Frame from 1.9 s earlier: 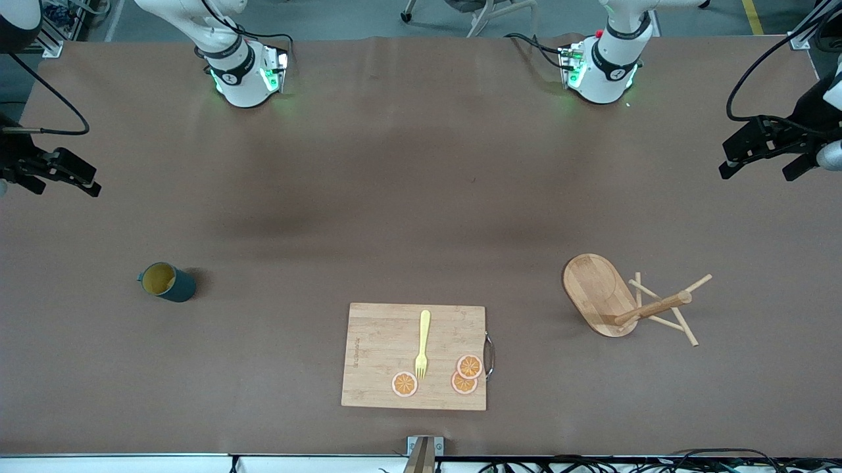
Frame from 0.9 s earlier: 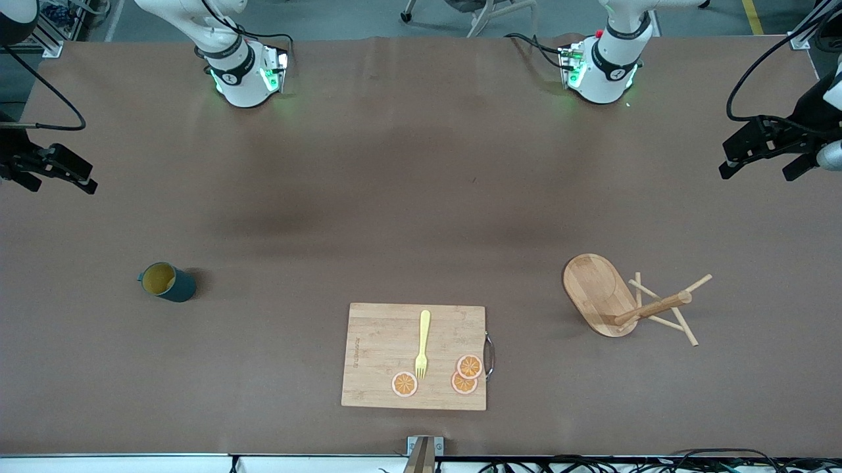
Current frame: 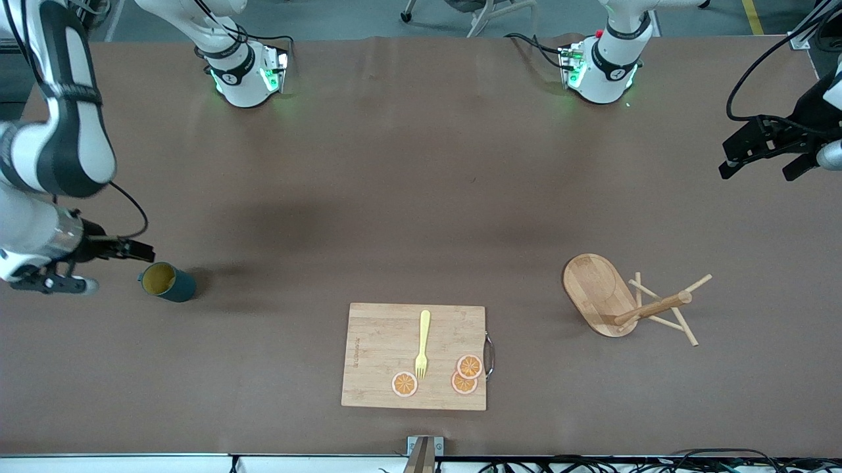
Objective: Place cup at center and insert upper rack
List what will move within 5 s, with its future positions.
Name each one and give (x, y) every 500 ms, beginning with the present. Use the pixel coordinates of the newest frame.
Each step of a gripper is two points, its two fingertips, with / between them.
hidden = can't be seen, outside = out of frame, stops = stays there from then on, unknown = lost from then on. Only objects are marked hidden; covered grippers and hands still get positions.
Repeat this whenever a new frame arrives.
teal mug: (168, 281) (168, 281) (168, 281) (170, 281) (192, 278) (253, 268) hidden (439, 212) (453, 206) (459, 201) (459, 200)
robot's left gripper: (724, 175)/(783, 176) (723, 174)/(782, 176) (720, 174)/(779, 176) (721, 175)/(780, 176) (721, 175)/(779, 176) (720, 175)/(779, 176) (720, 175)/(779, 176) (724, 175)/(782, 176) (714, 171)/(772, 173) (694, 165)/(750, 169) (683, 165)/(738, 171)
robot's right gripper: (109, 256)/(151, 258) (142, 279)/(179, 281) (156, 277)/(187, 279) (176, 276)/(180, 277) (192, 274)/(193, 274) (260, 257)/(261, 256) (384, 207)/(386, 207) (442, 203)/(443, 203) (467, 196)/(468, 196) (472, 192)/(473, 192) (456, 188)/(483, 187)

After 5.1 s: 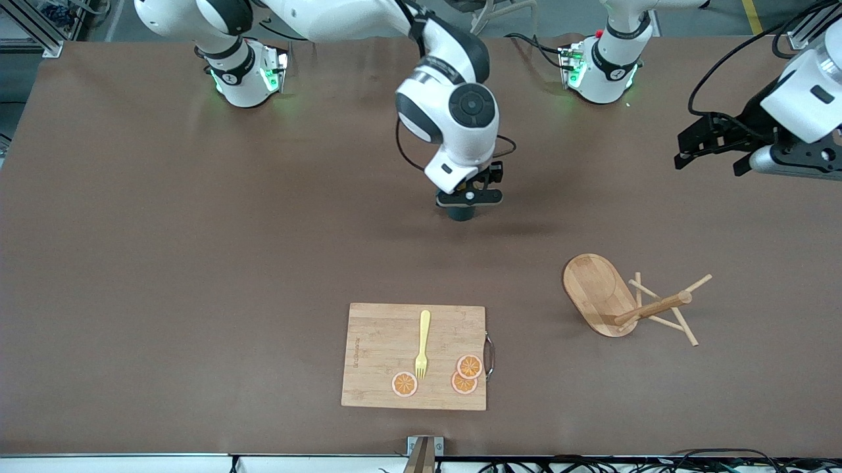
robot's left gripper: (678, 165)/(732, 171) (612, 154)/(664, 160) (522, 138)/(572, 140) (444, 121)/(490, 119) (411, 129)/(452, 123) (397, 146)/(433, 138) (395, 163)/(430, 155) (406, 171)/(439, 162) (403, 170)/(436, 162) (410, 169)/(442, 164) (416, 172)/(448, 168)
robot's right gripper: (449, 185)/(482, 184) (303, 208)/(350, 222) (114, 240)/(162, 256) (23, 218)/(74, 232) outside/(39, 201) (6, 197)/(60, 201) (18, 190)/(74, 193) (28, 187)/(82, 189) (26, 186)/(81, 188) stops

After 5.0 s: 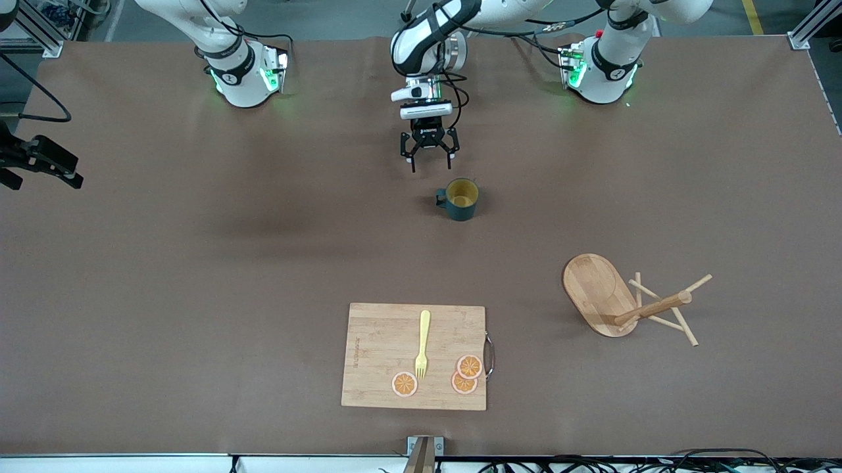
robot's left gripper: (416, 172)/(448, 169) (414, 181)/(446, 178) (408, 186)/(440, 184) (412, 193)/(443, 190) (408, 194)/(439, 192) (410, 200)/(441, 198) (411, 205)/(442, 203) (411, 208)/(439, 206) (418, 211)/(433, 210) (424, 214)/(429, 213) (421, 214)/(423, 214)

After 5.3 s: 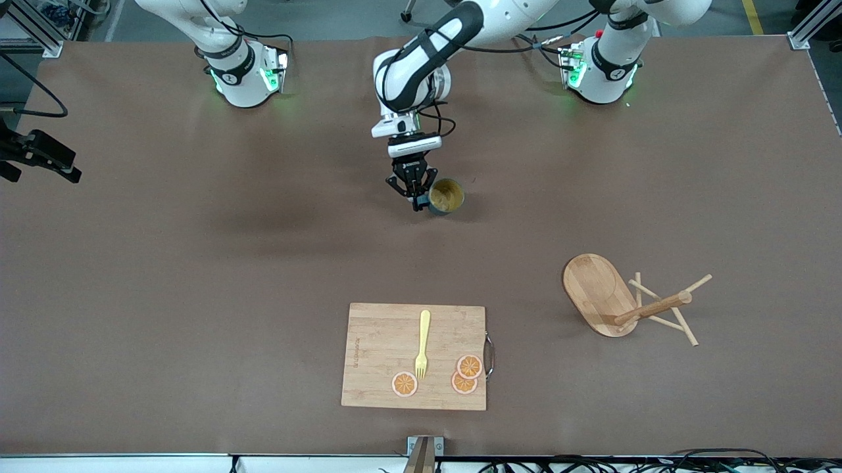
teal mug: (443, 197) (451, 201) (458, 205) (481, 213) (515, 224) (541, 235) (566, 245) (588, 255) (601, 261) (608, 265) (614, 269)
robot's left gripper: (418, 210)/(419, 210) (413, 209)/(415, 208) (421, 224)/(422, 222) (449, 233)/(449, 231) (493, 252)/(494, 250) (525, 265)/(526, 263) (551, 275)/(551, 273) (578, 288)/(578, 285) (589, 293)/(589, 290) (593, 296)/(593, 293) (601, 300)/(601, 297)

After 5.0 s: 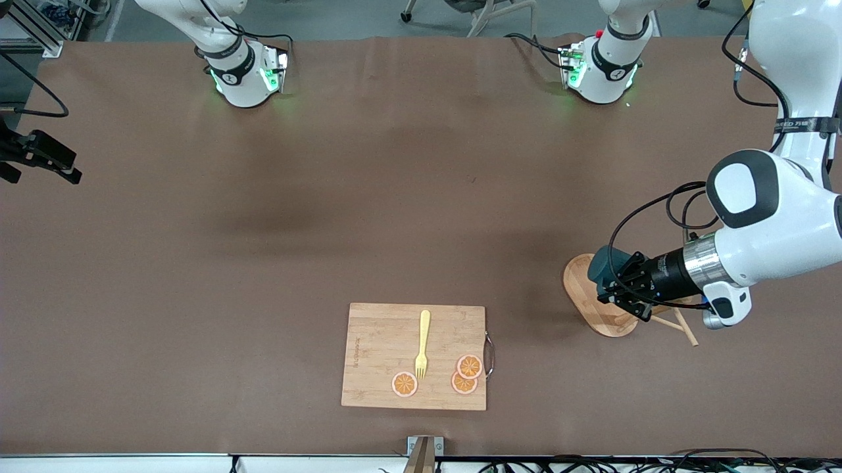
teal mug: (614, 269) (623, 274) (629, 276) (631, 278) stops
robot's left gripper: (601, 300)/(601, 297) (612, 304)/(612, 302) (619, 306)/(619, 304) (622, 307)/(622, 304) (627, 321)/(627, 297) (637, 332)/(636, 291) (646, 335)/(648, 295) (674, 320)/(688, 286) (733, 256)/(771, 243) (733, 203)/(781, 198) (731, 172)/(782, 169)

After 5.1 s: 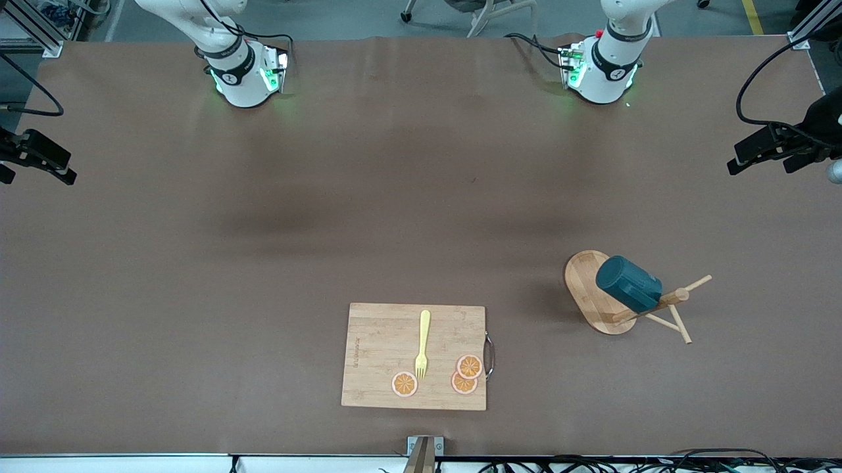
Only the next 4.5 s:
robot's left gripper: (732, 170)/(783, 168) (724, 169)/(776, 168) (722, 168)/(775, 169) (730, 172)/(783, 172) (736, 178)/(790, 178) (739, 180)/(794, 181) (742, 175)/(800, 180) stops

